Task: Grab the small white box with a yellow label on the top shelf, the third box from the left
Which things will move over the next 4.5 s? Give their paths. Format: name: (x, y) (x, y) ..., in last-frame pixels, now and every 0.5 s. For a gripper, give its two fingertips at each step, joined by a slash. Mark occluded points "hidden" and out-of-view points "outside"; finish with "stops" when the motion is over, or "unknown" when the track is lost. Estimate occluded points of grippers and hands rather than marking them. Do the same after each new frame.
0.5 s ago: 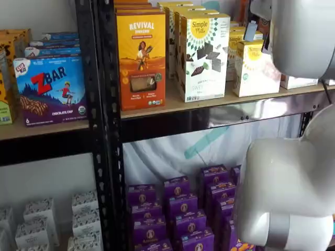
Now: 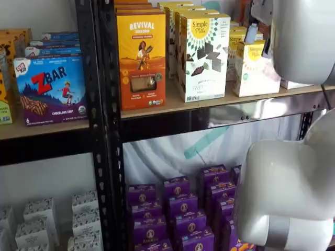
robot gripper: (249, 43)/(265, 57) (247, 42)/(263, 57) (246, 40)/(261, 57) (246, 41)/(261, 59) (246, 44)/(261, 62) (247, 47)/(260, 65) (250, 51)/(258, 65) (252, 54)/(258, 65) (255, 55)/(260, 65) (256, 54)/(261, 65)

